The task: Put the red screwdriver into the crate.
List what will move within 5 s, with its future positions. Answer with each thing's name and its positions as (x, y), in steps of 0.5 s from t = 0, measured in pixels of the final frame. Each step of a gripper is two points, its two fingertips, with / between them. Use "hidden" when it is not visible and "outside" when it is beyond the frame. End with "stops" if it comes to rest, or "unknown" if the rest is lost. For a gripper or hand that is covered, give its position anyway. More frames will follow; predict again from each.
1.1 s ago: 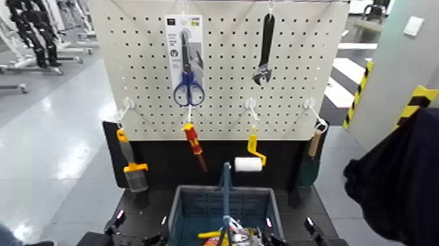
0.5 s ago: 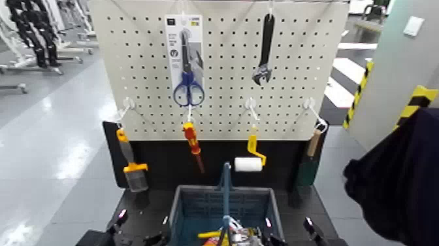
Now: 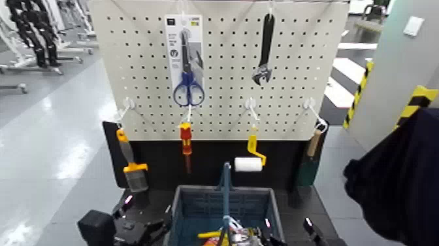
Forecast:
red and yellow screwdriver: (187, 146) (194, 146) (195, 146) (188, 146) (193, 146) (195, 146) (194, 147) (195, 148) (196, 151) (194, 156) (193, 161)
robot's left gripper: (132, 202)/(170, 211) (140, 177)/(176, 187) (157, 156)/(188, 169) (167, 140)/(195, 154) (181, 132)/(207, 146) (193, 132)/(209, 141) (199, 134)/(201, 135) (198, 133)/(201, 135) (201, 131)/(203, 133) (199, 132)/(202, 133) (197, 145)/(200, 146)

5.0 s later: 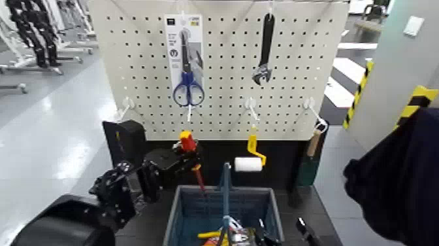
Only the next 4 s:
red and yellow screwdriver: (193, 161) (195, 184) (201, 205) (202, 212) (201, 215) (196, 215) (194, 213) stops
robot's left gripper: (197, 145)/(200, 146) (195, 165)/(197, 166) (203, 188)/(206, 188) (204, 194)/(209, 195) (191, 188)/(211, 193) (177, 172)/(206, 181) (150, 166)/(186, 176) (134, 195)/(174, 203) (124, 212)/(166, 218)

